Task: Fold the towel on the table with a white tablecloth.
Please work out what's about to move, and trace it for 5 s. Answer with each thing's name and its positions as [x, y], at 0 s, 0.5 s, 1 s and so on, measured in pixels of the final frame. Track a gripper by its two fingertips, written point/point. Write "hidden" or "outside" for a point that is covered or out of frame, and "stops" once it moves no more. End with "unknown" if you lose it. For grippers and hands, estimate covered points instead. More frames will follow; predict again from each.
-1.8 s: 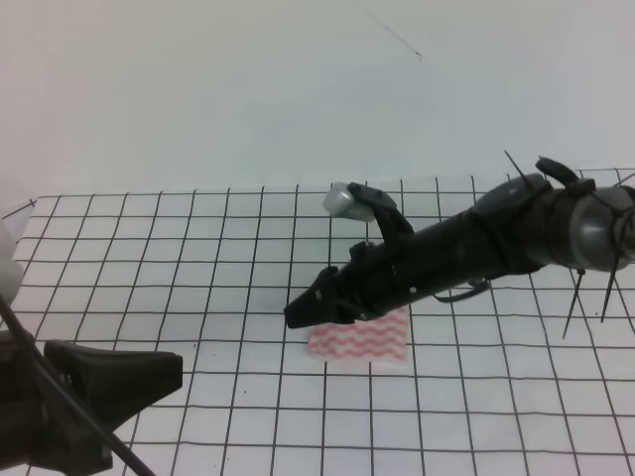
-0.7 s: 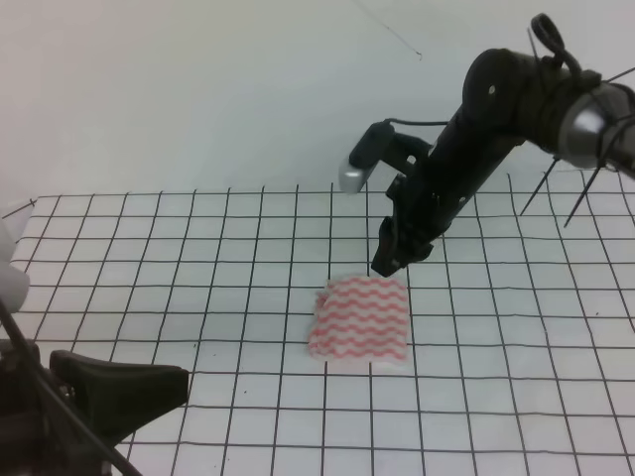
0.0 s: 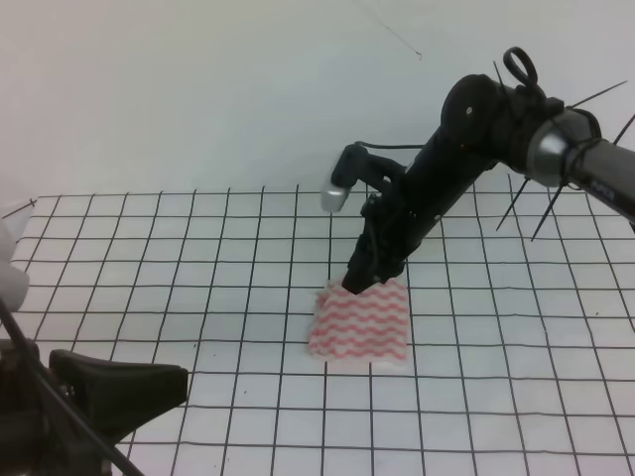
pink and white zigzag towel: [360, 319] [360, 319] [359, 322] [342, 306] stops
left gripper: [186, 388]/[183, 374] [185, 390]/[182, 376] [185, 390]/[182, 376] [184, 390]/[181, 376] [182, 393]/[179, 379] [178, 386]/[175, 373] [175, 380]/[172, 366] [170, 356]/[167, 343] [202, 322]/[201, 308] [297, 318]/[293, 302] [359, 345]/[347, 328]
right gripper: [350, 290]/[345, 283] [353, 287]/[348, 279] [350, 314]/[345, 306] [332, 283]/[327, 275] [334, 295]/[328, 287] [338, 303]/[332, 295] [341, 312]/[336, 303] [404, 198]/[398, 184] [450, 111]/[443, 93] outside outside

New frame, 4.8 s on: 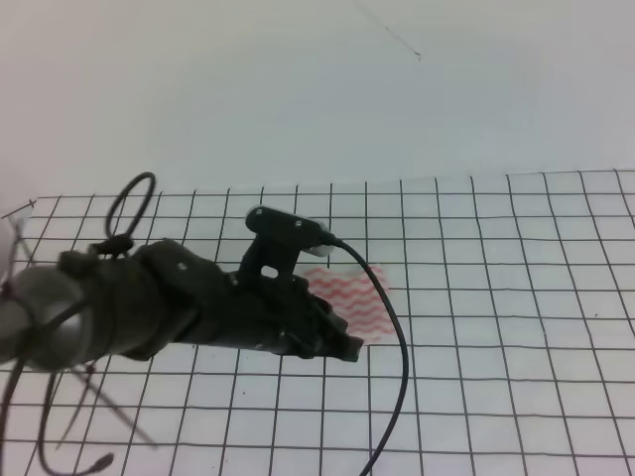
pink and white zigzag towel: [345, 308] [345, 308] [345, 308] [345, 311] [345, 312] [350, 316] [368, 330] stops
left gripper: [359, 351]/[348, 332] [358, 337]/[344, 321] [371, 360]/[356, 341] [384, 294]/[371, 279] [398, 288]/[387, 274] [397, 317]/[388, 303] [419, 340]/[413, 318] [380, 290]/[370, 277] [379, 315]/[370, 302] [375, 249]/[367, 225] [272, 257]/[269, 219]

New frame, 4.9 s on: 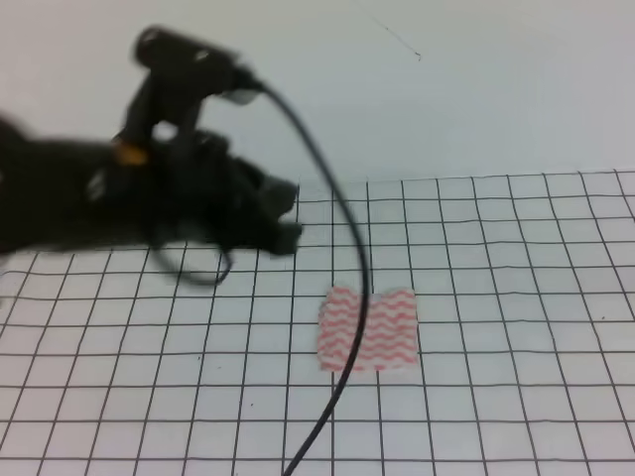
left gripper: [297, 240]/[294, 195] [200, 318]/[196, 302] [201, 360]/[197, 343] [189, 354]/[185, 338] outside outside outside outside outside outside outside

